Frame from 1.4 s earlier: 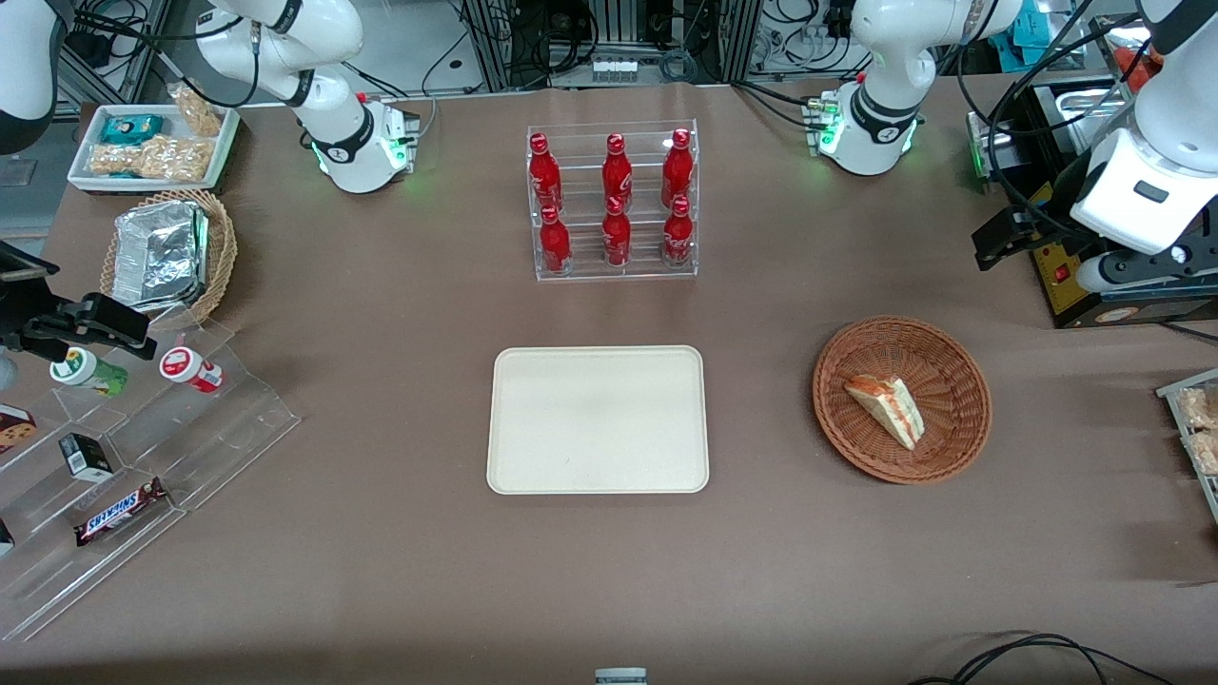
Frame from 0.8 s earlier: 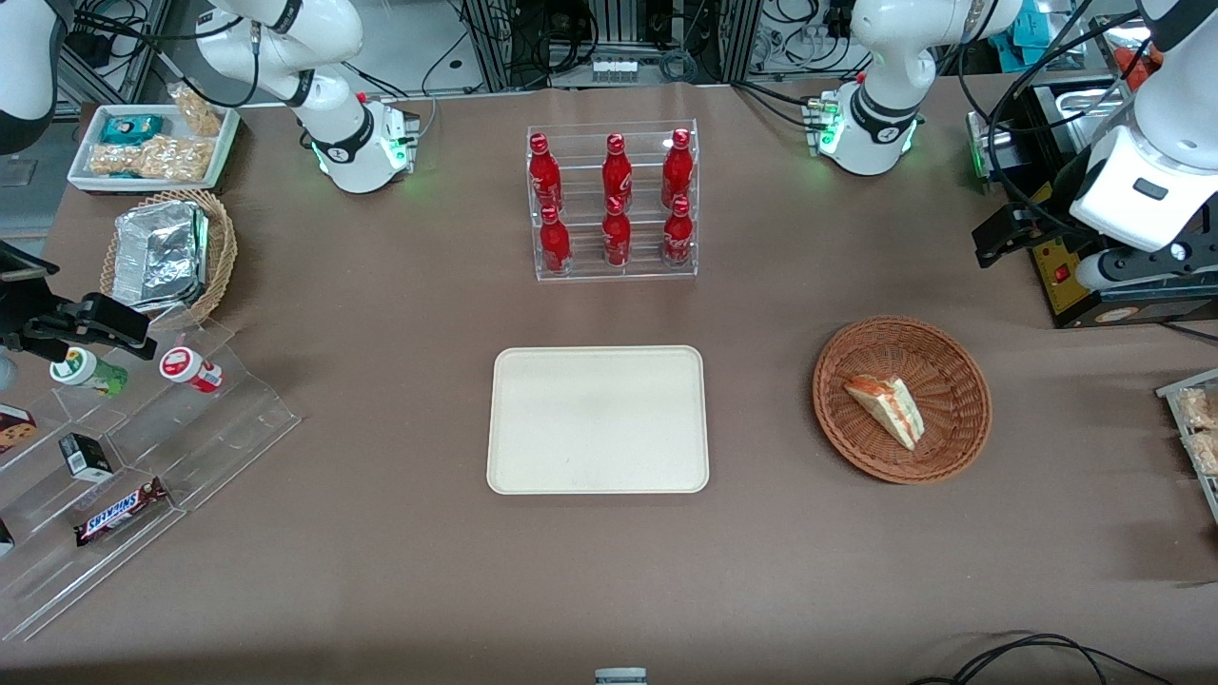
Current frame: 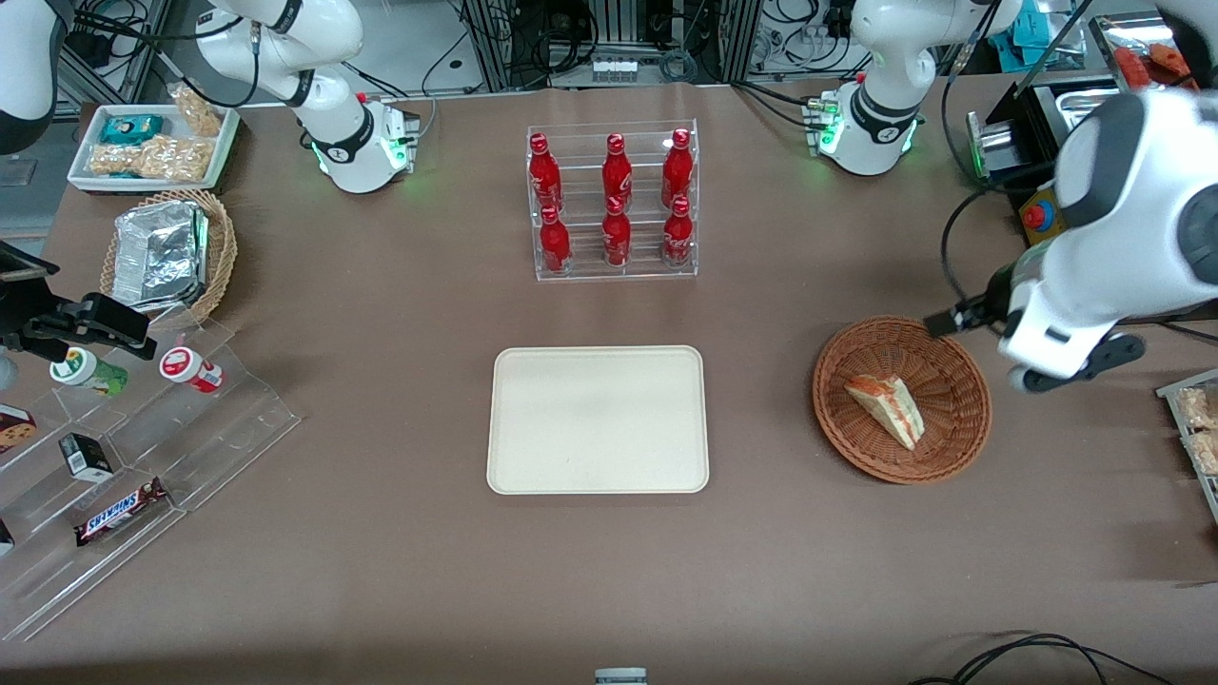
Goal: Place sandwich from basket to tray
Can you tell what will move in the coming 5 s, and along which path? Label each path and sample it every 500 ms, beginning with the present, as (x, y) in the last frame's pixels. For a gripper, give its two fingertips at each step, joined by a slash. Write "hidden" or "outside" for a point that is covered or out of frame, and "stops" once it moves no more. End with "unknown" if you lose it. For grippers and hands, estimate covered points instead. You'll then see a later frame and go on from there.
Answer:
triangular sandwich: (887, 407) (887, 407) (887, 407) (887, 408) (888, 411) (857, 402) (716, 390) (634, 398) (616, 405) stops
gripper: (934, 325)/(998, 302) (891, 378)/(937, 345) (875, 404)/(914, 370) (871, 413)/(906, 377) (880, 409)/(895, 392) (867, 396)/(874, 389) (701, 362)/(710, 359) (621, 377)/(629, 376) (611, 389)/(627, 387) (596, 393)/(640, 386) (633, 383)/(691, 371)

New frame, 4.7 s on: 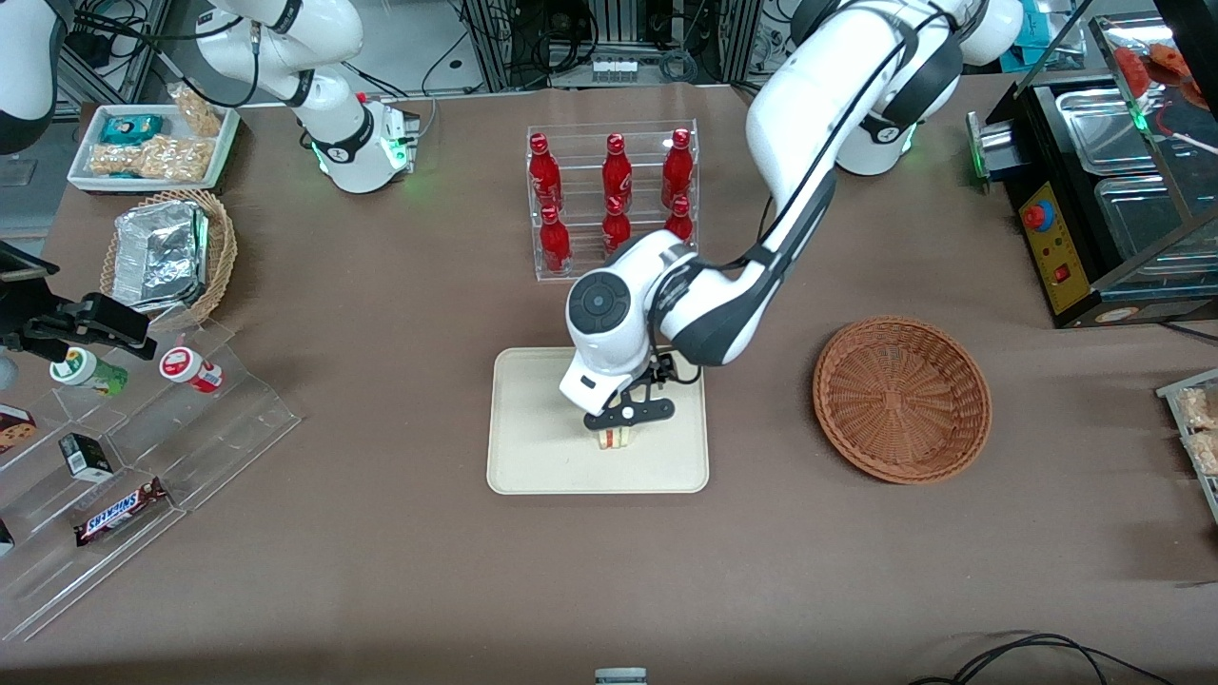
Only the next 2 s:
gripper: (605, 394)/(658, 385) (684, 350)/(749, 342) (861, 313)/(933, 305) (966, 291)/(1039, 278) (997, 253)/(1077, 246)

